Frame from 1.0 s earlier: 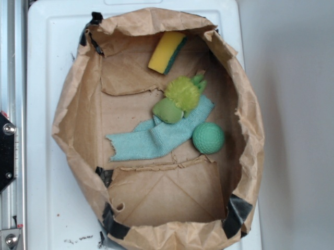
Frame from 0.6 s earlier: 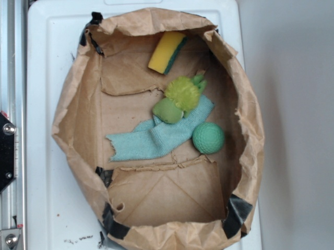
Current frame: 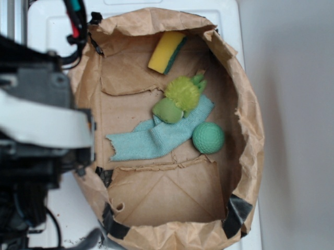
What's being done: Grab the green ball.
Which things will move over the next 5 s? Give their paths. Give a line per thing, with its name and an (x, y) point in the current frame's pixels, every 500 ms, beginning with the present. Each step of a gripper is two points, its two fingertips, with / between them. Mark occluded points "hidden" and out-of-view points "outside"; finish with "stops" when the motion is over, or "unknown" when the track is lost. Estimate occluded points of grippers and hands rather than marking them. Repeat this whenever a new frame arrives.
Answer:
green dimpled ball: (208, 138) (208, 138) hidden hidden hidden (208, 138) (208, 138) (208, 138) (208, 138) (212, 135) (216, 131)
robot's right gripper: (77, 116)/(73, 198) (153, 113)/(132, 176) (212, 115)/(187, 167) (218, 113)/(193, 165) (217, 115)/(190, 164) (212, 112)/(182, 152) (233, 106)/(208, 147) (241, 114)/(218, 157) (238, 125)/(216, 167) (243, 133)/(224, 171) (243, 132)/(231, 158)

